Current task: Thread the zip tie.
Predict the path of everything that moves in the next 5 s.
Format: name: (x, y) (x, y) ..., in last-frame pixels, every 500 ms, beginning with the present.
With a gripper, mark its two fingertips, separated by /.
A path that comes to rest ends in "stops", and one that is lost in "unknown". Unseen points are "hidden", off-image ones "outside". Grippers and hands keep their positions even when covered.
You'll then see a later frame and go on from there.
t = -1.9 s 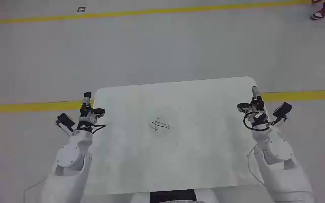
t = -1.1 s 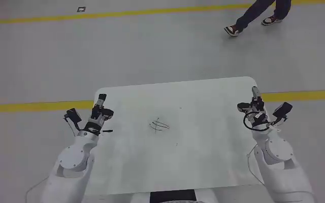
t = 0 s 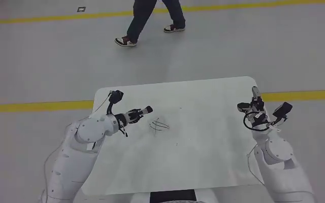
robot's left gripper: (134, 115)/(151, 108) (140, 117)/(160, 114) (142, 120)/(165, 121) (138, 118)/(163, 125) (137, 115)/(162, 123) (140, 115)/(164, 124) (146, 118)/(170, 125) (148, 115)/(170, 121) (155, 119)/(165, 122) (153, 122)/(162, 125) (152, 126)/(161, 129)

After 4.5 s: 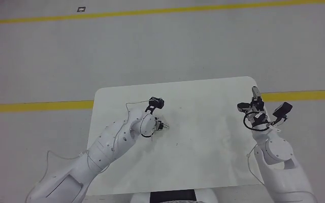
robot's left gripper: (153, 122)/(162, 125) (152, 126)/(161, 129) (151, 124)/(161, 129) (152, 126)/(163, 130) (153, 127)/(163, 131) (159, 127)/(159, 128) (156, 127)/(159, 128) (154, 127)/(160, 130) (156, 126)/(157, 126) stops

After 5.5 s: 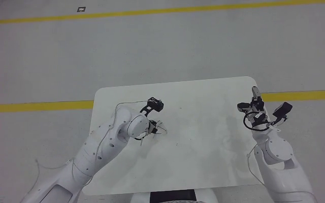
black zip tie: (155, 125) (153, 118) (151, 117) (150, 113) (149, 110) (147, 106) (137, 93) (131, 84) (131, 84) (135, 85) (138, 86)
robot's left gripper: (153, 127)/(154, 127) (153, 117)/(153, 117) (152, 116)/(152, 116) (151, 110)/(151, 110) (148, 107)/(148, 107) (148, 107)/(148, 107) (137, 91)/(137, 91) (131, 82)/(131, 82) (131, 82)/(131, 82) (133, 83)/(133, 83) (140, 85)/(140, 85)
robot's right gripper: (256, 86)/(241, 104) (256, 86)/(241, 104) (256, 86)/(241, 104) (256, 86)/(241, 104) (256, 86)/(241, 104) (256, 86)/(241, 104) (256, 86)/(241, 104) (256, 86)/(241, 104) (218, 85)/(210, 100) (208, 87)/(202, 101) (173, 88)/(170, 104)

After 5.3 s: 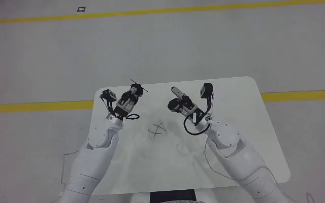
black zip tie: (140, 86) (146, 89) (146, 89) (146, 89) (146, 89) (146, 89) (148, 90) (150, 90) (151, 94) (149, 104) (145, 116)
robot's left gripper: (140, 85)/(139, 84) (146, 88)/(146, 88) (146, 88)/(146, 88) (146, 88)/(146, 88) (146, 88)/(146, 88) (146, 88)/(146, 88) (147, 89)/(146, 87) (149, 97)/(139, 84) (142, 102)/(131, 88) (142, 110)/(130, 96) (144, 119)/(131, 103)
robot's right gripper: (173, 88)/(170, 103) (159, 92)/(157, 107) (157, 89)/(157, 103) (154, 90)/(154, 98) (152, 91)/(153, 96) (152, 94)/(152, 94) (153, 93)/(153, 94) (157, 93)/(157, 93) (159, 97)/(159, 97) (157, 105)/(157, 106) (152, 116)/(151, 117)

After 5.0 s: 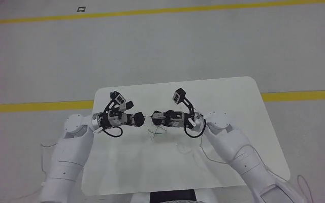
black zip tie: (145, 116) (142, 119) (141, 120) (141, 121) (141, 121) (141, 122) (139, 122) (135, 121) (121, 115) (114, 112) (110, 108)
robot's left gripper: (144, 119)/(131, 103) (147, 123)/(133, 106) (146, 125)/(136, 110) (148, 123)/(143, 115) (146, 121)/(144, 118) (146, 121)/(146, 120) (144, 120)/(144, 120) (140, 119)/(140, 119) (127, 114)/(127, 114) (119, 110)/(118, 110) (119, 110)/(118, 110)
robot's right gripper: (152, 116)/(151, 117) (149, 120)/(149, 120) (148, 120)/(148, 121) (148, 121)/(148, 121) (148, 121)/(148, 122) (147, 123)/(147, 123) (149, 118)/(149, 122) (160, 110)/(158, 125) (160, 110)/(158, 125) (160, 110)/(158, 125) (149, 127)/(167, 127)

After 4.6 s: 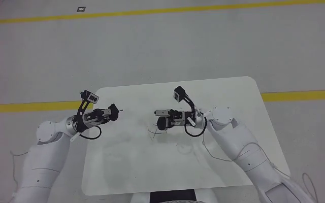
black zip tie: (114, 112) (110, 107) (106, 102) stops
robot's left gripper: (119, 110)/(118, 110) (119, 110)/(118, 110) (109, 98)/(109, 98) stops
robot's right gripper: (156, 112)/(158, 125) (149, 127)/(167, 127) (149, 127)/(167, 127) (142, 130)/(164, 128) (140, 131)/(162, 129) (138, 136)/(161, 130) (137, 135)/(161, 126) (136, 135)/(159, 125) (139, 138)/(158, 121) (144, 142)/(161, 123) (143, 140)/(157, 119)

